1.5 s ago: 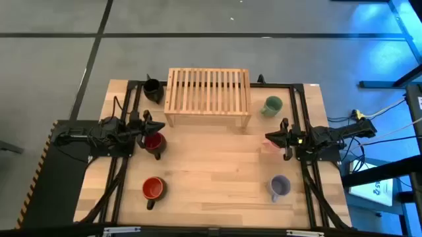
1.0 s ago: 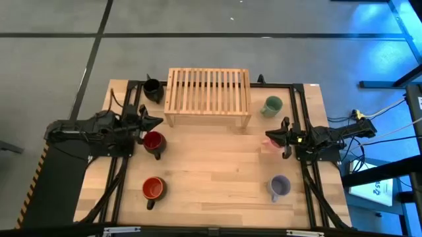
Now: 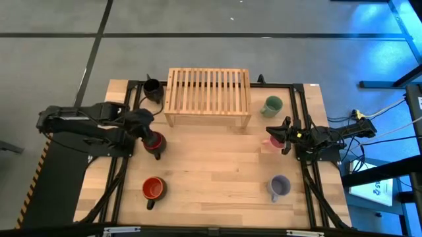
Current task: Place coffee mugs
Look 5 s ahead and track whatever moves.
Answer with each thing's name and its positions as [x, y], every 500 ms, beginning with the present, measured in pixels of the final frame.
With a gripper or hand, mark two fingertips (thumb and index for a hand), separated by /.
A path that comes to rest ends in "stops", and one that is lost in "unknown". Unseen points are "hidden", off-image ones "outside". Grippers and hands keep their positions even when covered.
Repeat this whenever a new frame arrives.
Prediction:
black mug with red interior: [155, 144] [155, 144] [155, 144] [154, 144] [157, 128] [164, 95] [171, 68] [173, 70] [174, 71] stops
robot's left gripper: [151, 137]/[154, 139] [142, 132]/[147, 135] [143, 136]/[148, 140] [144, 139]/[146, 140] [148, 120]/[148, 120] [156, 80]/[156, 81] [165, 64]/[165, 64] [166, 65]/[166, 65] [165, 68]/[166, 69] [165, 68]/[168, 69] [167, 64]/[172, 66]

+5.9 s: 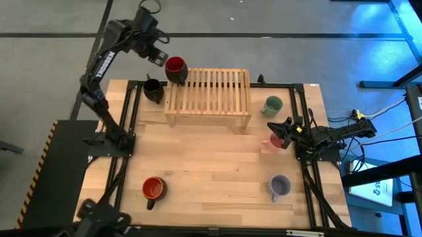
all-black mug: [154, 91] [154, 91] [154, 91] [154, 91] [154, 91] [154, 87] [154, 81] [151, 83] [156, 87] [177, 85] [194, 75]
robot's left gripper: [151, 55]/[155, 57] [141, 70]/[146, 72] [143, 76]/[148, 77] [144, 79]/[149, 81] [147, 80]/[151, 83] [149, 82]/[150, 82] [145, 76]/[145, 76] [140, 69]/[141, 69] [146, 81]/[147, 81] [170, 70]/[170, 71] [187, 61]/[187, 62]

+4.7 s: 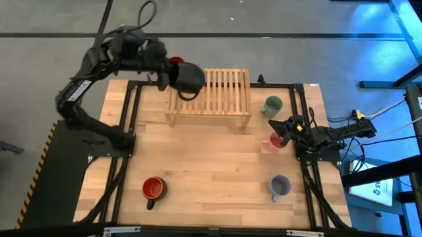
all-black mug: [187, 79] [198, 72] [199, 74] [200, 76] [200, 74] [201, 72] stops
human hand: outside outside [153, 230]/[160, 226] [157, 223]/[164, 217] [158, 217]/[165, 211] [158, 212]/[165, 206] [157, 208]/[165, 204] outside outside outside outside
robot's left gripper: [181, 65]/[181, 65] [190, 60]/[190, 60] [193, 62]/[194, 63] [195, 65]/[195, 65] [195, 63]/[196, 64] [196, 61]/[197, 63] [195, 54]/[198, 59] [200, 80]/[201, 86] [181, 119]/[182, 125] [160, 151]/[160, 156] [154, 171]/[153, 176]
robot's right gripper: [269, 122]/[269, 122] [269, 122]/[269, 122] [269, 122]/[269, 122] [269, 122]/[269, 122] [269, 122]/[269, 122] [269, 122]/[269, 122] [269, 122]/[269, 122] [269, 122]/[269, 121] [271, 121]/[271, 120] [253, 123]/[253, 122] [220, 139]/[221, 138]

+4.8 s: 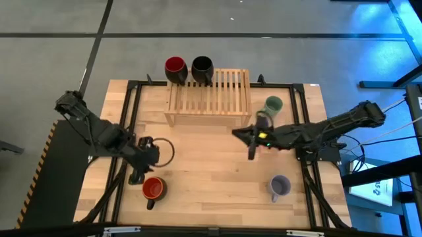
black mug with orange interior: [154, 190] [154, 190] [154, 191] [158, 185] [177, 153] [190, 135] [192, 137] [198, 128] [216, 104] [224, 86] [230, 71]
robot's left gripper: [154, 166]/[153, 171] [156, 174]/[155, 180] [159, 176]/[157, 181] [159, 177]/[159, 177] [177, 139]/[177, 140] [181, 128]/[182, 128] [181, 130]/[182, 131] [178, 130]/[181, 132] [155, 113]/[158, 116] [152, 108]/[155, 112] [153, 109]/[155, 112]
robot's right gripper: [231, 133]/[232, 132] [213, 143]/[213, 143] [212, 144]/[213, 143] [213, 144]/[213, 143] [212, 146]/[215, 137] [204, 150]/[207, 142] [197, 147]/[199, 141] [199, 145]/[199, 143] [220, 114]/[222, 113] [229, 85]/[232, 85] [230, 77]/[232, 77]

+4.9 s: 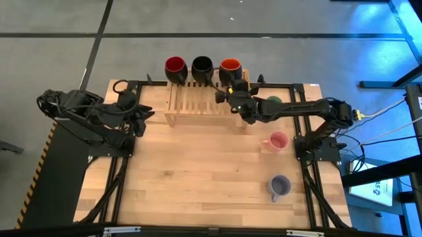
lavender mug: [279, 187] [279, 187] [279, 187] [279, 187] [279, 187] [279, 187] [279, 187] [279, 187] [279, 182] [279, 174] [277, 168]
robot's right gripper: [230, 79]/[232, 79] [231, 75]/[233, 75] [227, 77]/[228, 76] [225, 79]/[233, 78] [224, 93]/[231, 88] [242, 167]/[244, 163] [265, 197]/[270, 195] [271, 210]/[279, 209] [271, 197]/[278, 196] [269, 182]/[277, 181] [270, 179]/[274, 179]

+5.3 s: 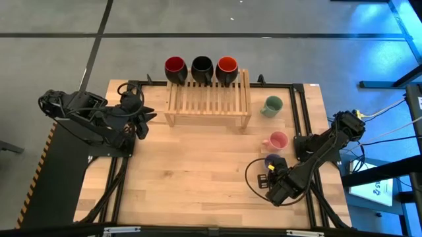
lavender mug: [274, 166] [270, 163] [263, 157] [251, 137] [239, 116] [235, 102] [230, 97] stops
robot's right gripper: [272, 179]/[273, 179] [271, 179]/[272, 179] [264, 172]/[265, 171] [251, 151]/[252, 151] [242, 130]/[243, 129] [239, 115]/[240, 115] [233, 111]/[234, 111] [230, 111]/[233, 110] [230, 109]/[237, 106] [244, 126]/[251, 121] [267, 140]/[275, 136]

